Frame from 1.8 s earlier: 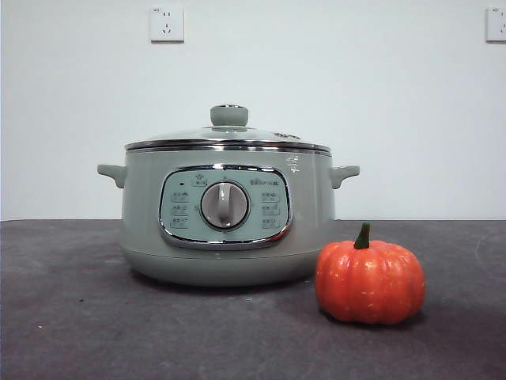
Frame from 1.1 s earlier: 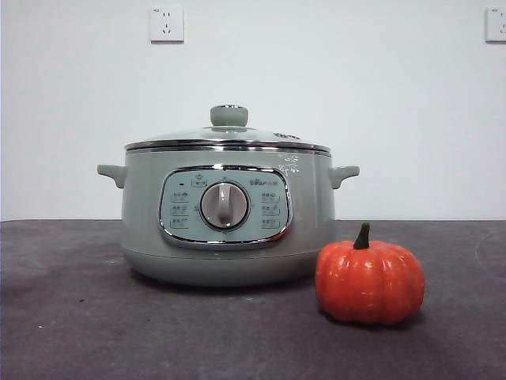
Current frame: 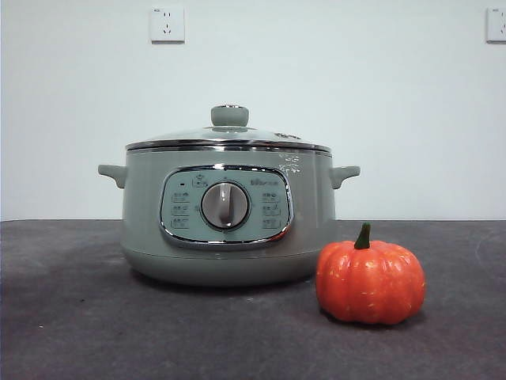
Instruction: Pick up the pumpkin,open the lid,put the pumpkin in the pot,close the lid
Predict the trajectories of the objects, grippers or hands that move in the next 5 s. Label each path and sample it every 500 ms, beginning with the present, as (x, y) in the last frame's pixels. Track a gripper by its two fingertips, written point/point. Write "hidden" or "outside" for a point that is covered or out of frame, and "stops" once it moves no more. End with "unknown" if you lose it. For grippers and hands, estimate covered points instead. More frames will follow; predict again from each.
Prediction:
orange pumpkin: (370, 279) (370, 279) (370, 279) (370, 279) (370, 279) (369, 280) (371, 282) (376, 198) hidden hidden hidden
right gripper: outside outside outside (399, 55)/(457, 126) (359, 148)/(422, 182) (329, 225)/(397, 235) (323, 276)/(390, 269) (332, 202)/(402, 195) outside outside outside

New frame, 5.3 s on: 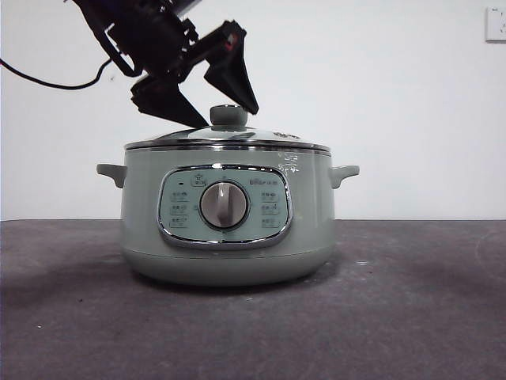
orange pumpkin: hidden hidden hidden hidden (305, 22) (261, 91) hidden hidden hidden hidden hidden
glass pot lid with knob: (228, 135) (228, 135) (229, 134) (221, 111) (163, 36) hidden hidden hidden hidden (173, 45) (210, 97)
left gripper: (208, 127)/(256, 111) (210, 127)/(245, 118) (214, 125)/(246, 119) (205, 94)/(238, 89) outside outside outside outside outside outside (200, 74)/(232, 70)
right gripper: outside outside outside outside (268, 2)/(338, 28) (228, 82)/(291, 95) (203, 167)/(260, 169) (213, 153)/(271, 155) (225, 107)/(285, 111) outside outside

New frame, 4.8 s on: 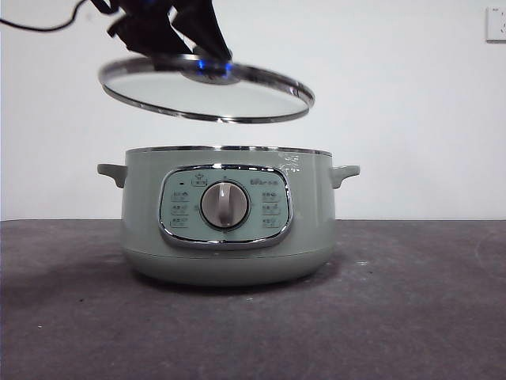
glass pot lid with knob: (206, 87) (216, 113) (224, 130) (229, 133) stops
left gripper: (197, 63)/(229, 59) (206, 93)/(238, 91) (213, 113)/(244, 111) (216, 119)/(248, 115) (218, 125)/(249, 120) (210, 124)/(250, 114) (189, 102)/(241, 82) outside outside outside outside

